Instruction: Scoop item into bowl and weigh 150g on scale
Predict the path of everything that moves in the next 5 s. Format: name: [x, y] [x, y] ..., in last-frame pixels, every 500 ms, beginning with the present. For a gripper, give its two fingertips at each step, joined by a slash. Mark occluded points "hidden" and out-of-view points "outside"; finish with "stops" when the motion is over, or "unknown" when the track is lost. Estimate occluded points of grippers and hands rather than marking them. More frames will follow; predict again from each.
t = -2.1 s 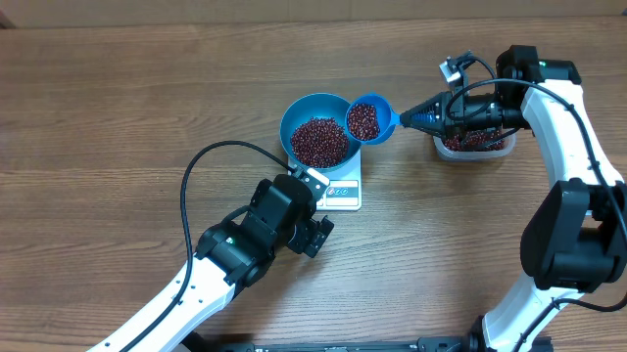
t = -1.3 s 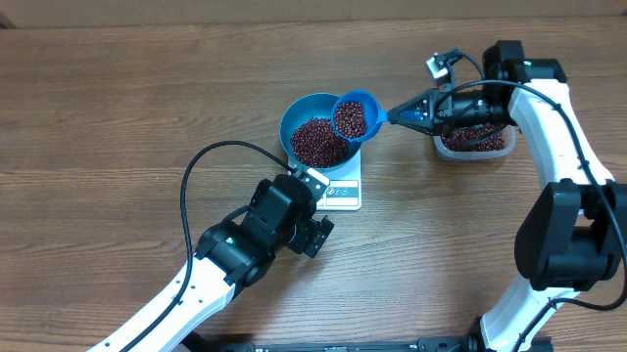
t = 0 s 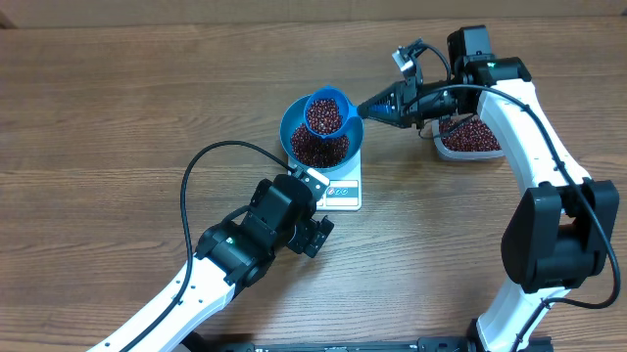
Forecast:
blue measuring scoop: [332, 112] [338, 115] [330, 112] [340, 102] [342, 107] [338, 117] [341, 121] stops
robot's right gripper: [361, 112]/[361, 112] [364, 113]/[364, 113] [350, 109]/[350, 109] [357, 98]/[357, 98] [356, 105]/[356, 105] [348, 117]/[348, 117] [342, 126]/[342, 126] stops

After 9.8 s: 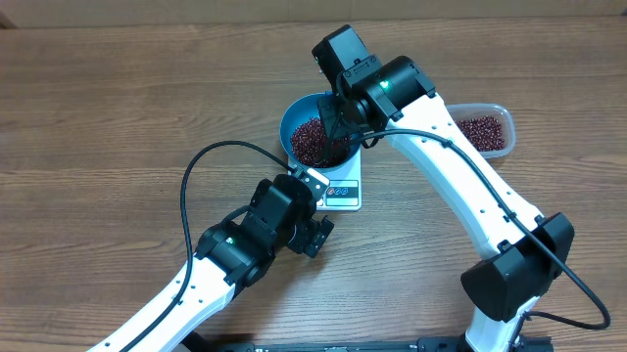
blue measuring scoop: [341, 112] [341, 110] [342, 107] [342, 107] [342, 107] [342, 107] hidden hidden hidden hidden [465, 127]
robot's right gripper: [342, 117]/[342, 117] [342, 117]/[342, 117] [344, 110]/[344, 110] [345, 110]/[345, 110] [345, 110]/[345, 110] [345, 110]/[345, 110] [345, 114]/[345, 114] [348, 104]/[348, 104] [453, 62]/[453, 62] [461, 95]/[461, 95] [461, 119]/[461, 119]

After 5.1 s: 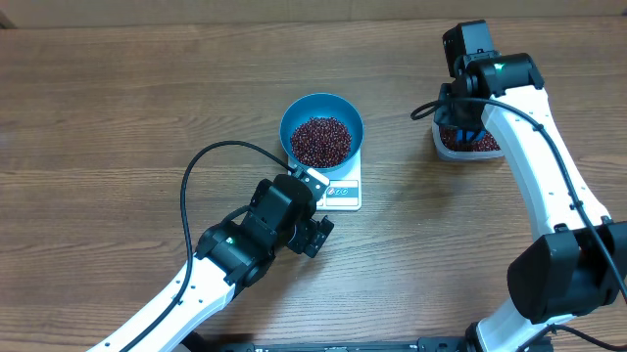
blue measuring scoop: [467, 128] [469, 131] [468, 132] [461, 132] [463, 130] [468, 129] [475, 128] [475, 130] [464, 129] [476, 129] [482, 120]
robot's right gripper: [463, 119]/[463, 119] [465, 121]/[465, 121] [467, 124]/[467, 124] [449, 125]/[449, 125] [460, 117]/[460, 117] [479, 124]/[479, 124] [480, 123]/[480, 123] [493, 128]/[493, 128] [461, 127]/[461, 127] [488, 126]/[488, 126] [492, 123]/[492, 123]

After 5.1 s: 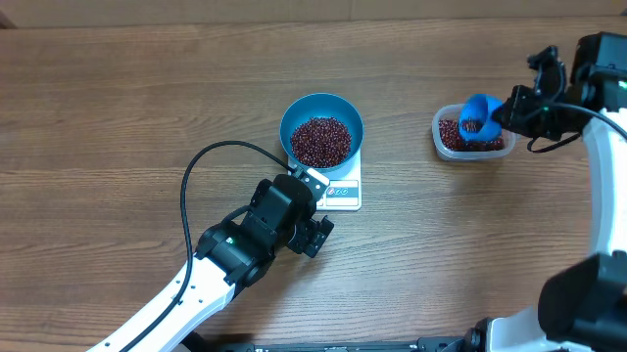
blue measuring scoop: [482, 117] [430, 103] [363, 105] [360, 104] [355, 103] stops
robot's right gripper: [494, 117]/[494, 117] [450, 106]/[450, 106] [379, 110]/[379, 110] [370, 112]/[370, 112] [365, 115]/[365, 115] stops

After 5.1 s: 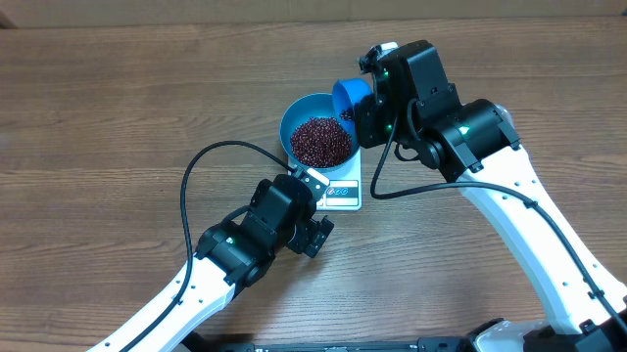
blue measuring scoop: [354, 104] [367, 75] [464, 73] [491, 82] [508, 88] [507, 91] [494, 107] [480, 126] [472, 130] [464, 138] [462, 146]
robot's right gripper: [360, 112]/[360, 111] [379, 80]/[379, 80] [475, 77]/[475, 77] [495, 90]/[495, 90] [512, 98]/[512, 98] [502, 99]/[502, 99] [500, 100]/[500, 100] [489, 119]/[489, 119] [478, 107]/[489, 126] [468, 99]/[491, 140] [457, 137]/[494, 171]

